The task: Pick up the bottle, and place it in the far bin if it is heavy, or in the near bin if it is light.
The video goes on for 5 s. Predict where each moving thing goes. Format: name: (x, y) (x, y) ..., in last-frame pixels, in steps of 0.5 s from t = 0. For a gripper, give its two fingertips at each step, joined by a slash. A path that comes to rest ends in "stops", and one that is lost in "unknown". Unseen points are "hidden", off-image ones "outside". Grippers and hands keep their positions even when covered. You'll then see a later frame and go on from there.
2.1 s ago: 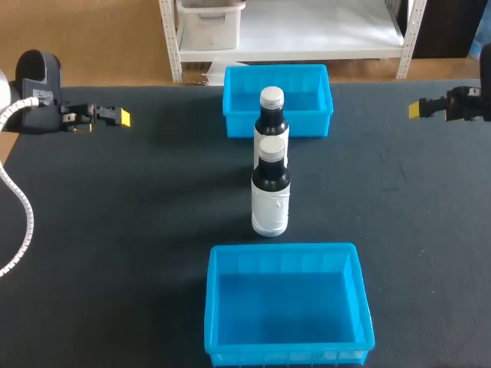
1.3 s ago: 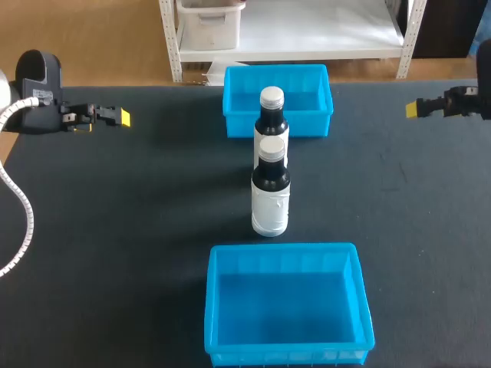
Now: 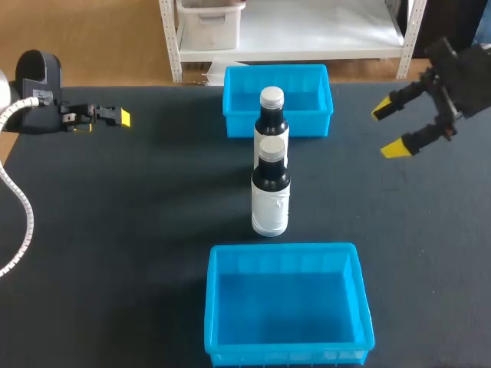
dark bottle with white label: (271, 189) (271, 189) (271, 189) (271, 189) (271, 189) (271, 190) (271, 191) (272, 192) (308, 177) (345, 161) (357, 164)
robot's right gripper: (382, 152)/(374, 118) (333, 172)/(329, 136) (299, 179)/(296, 145) (274, 186)/(272, 152) (265, 186)/(264, 154) (262, 186)/(260, 156) (265, 183)/(264, 155) (265, 175)/(264, 160) (301, 155)/(301, 141) (349, 131)/(350, 116) (364, 133)/(360, 117)

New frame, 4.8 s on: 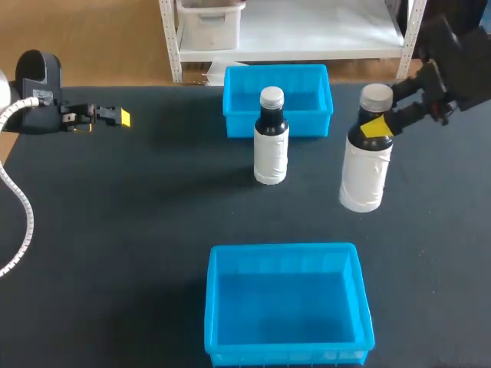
dark bottle with white label: (367, 152) (342, 182) (282, 234) (259, 260) (251, 270) (253, 273) (253, 276) stops
robot's right gripper: (363, 130)/(362, 115) (341, 157)/(335, 139) (281, 213)/(269, 193) (255, 245)/(241, 226) (248, 257)/(231, 239) (251, 260)/(235, 243) (263, 269)/(228, 236) (318, 223)/(288, 193) (363, 150)/(352, 122) (338, 127)/(334, 100) (302, 125)/(298, 98)

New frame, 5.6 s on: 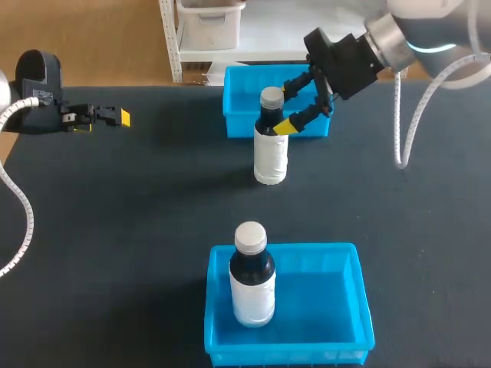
dark bottle with white label: (272, 139) (272, 139) (272, 139) (288, 135) (326, 122) (367, 101) (377, 64) (331, 41) (288, 48) (271, 61) (254, 73)
robot's right gripper: (277, 131)/(274, 104) (268, 132)/(266, 106) (266, 124)/(265, 111) (277, 116)/(276, 105) (321, 102)/(321, 91) (362, 79)/(364, 67) (371, 41)/(374, 29) (325, 18)/(327, 6) (280, 28)/(282, 17) (257, 43)/(260, 31) (243, 56)/(246, 43)

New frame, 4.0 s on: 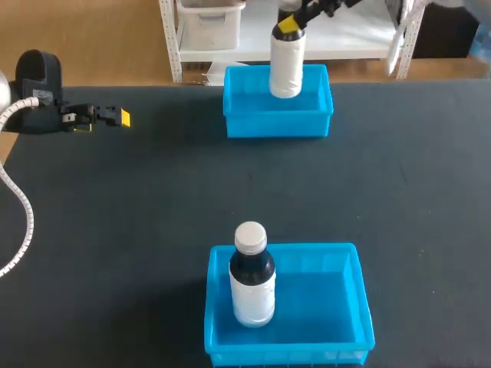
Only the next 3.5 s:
dark bottle with white label: (288, 48) (271, 61) (254, 73) (250, 77) stops
robot's right gripper: (280, 28)/(282, 17) (257, 43)/(260, 31) (243, 56)/(246, 43) (242, 66)/(246, 53) (256, 69)/(268, 45) (320, 53)/(329, 37) (370, 51)/(372, 37) (375, 87)/(371, 74)

